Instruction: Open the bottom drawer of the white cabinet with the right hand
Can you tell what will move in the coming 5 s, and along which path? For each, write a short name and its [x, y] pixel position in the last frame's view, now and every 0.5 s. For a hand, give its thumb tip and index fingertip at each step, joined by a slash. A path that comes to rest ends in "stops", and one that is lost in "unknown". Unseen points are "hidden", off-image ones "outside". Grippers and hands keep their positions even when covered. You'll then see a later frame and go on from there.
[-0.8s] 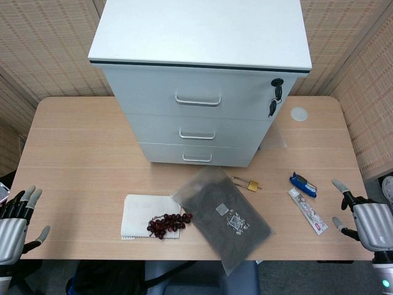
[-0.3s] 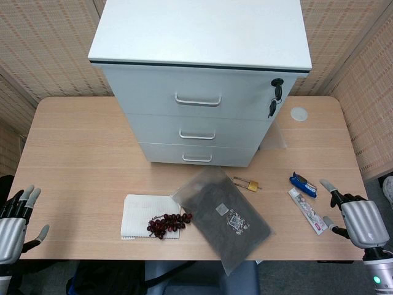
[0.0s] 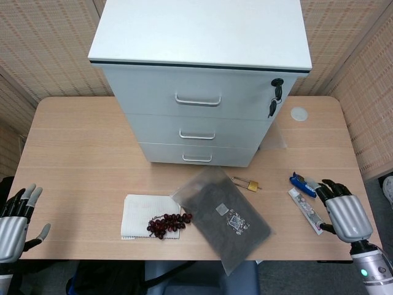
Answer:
white drawer with handle: [198, 154] [198, 154] [198, 154] [198, 154] [198, 154] [198, 155] [197, 158] [197, 160] [197, 162] [197, 165] [196, 171]
right robot hand: [312, 217]/[306, 179] [270, 202]/[259, 170] [237, 190]/[223, 162] [222, 185]/[208, 157] [219, 184]/[205, 157] [219, 185]/[205, 158] [220, 191]/[204, 165] [222, 196]/[205, 170] [224, 199]/[206, 173] [223, 206]/[206, 181] [223, 218]/[203, 194]

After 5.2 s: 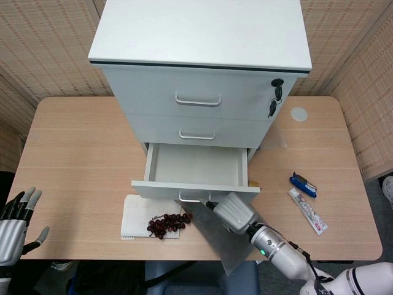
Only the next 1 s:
right robot hand: [223, 224]/[201, 200] [256, 207]/[239, 177] [325, 208]/[323, 170]

